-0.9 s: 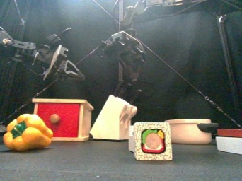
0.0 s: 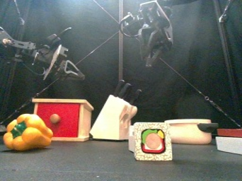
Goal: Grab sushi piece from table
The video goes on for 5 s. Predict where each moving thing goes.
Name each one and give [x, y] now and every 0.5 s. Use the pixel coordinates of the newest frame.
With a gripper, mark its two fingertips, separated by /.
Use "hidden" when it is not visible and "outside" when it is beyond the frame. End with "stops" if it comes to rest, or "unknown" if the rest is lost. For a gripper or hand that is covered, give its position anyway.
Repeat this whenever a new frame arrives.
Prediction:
robot's left gripper: [79, 73]/[80, 72] [79, 72]/[80, 71] [81, 69]/[82, 69] stops
robot's right gripper: [141, 53]/[149, 64] [140, 59]/[146, 72] [150, 66]/[149, 77] [148, 79]/[145, 87] [142, 99]/[140, 104] [142, 108]/[140, 111] [141, 112]/[139, 114] [142, 117]/[140, 118] [141, 123]/[140, 123] [141, 123]/[140, 123] [140, 119]/[139, 119]

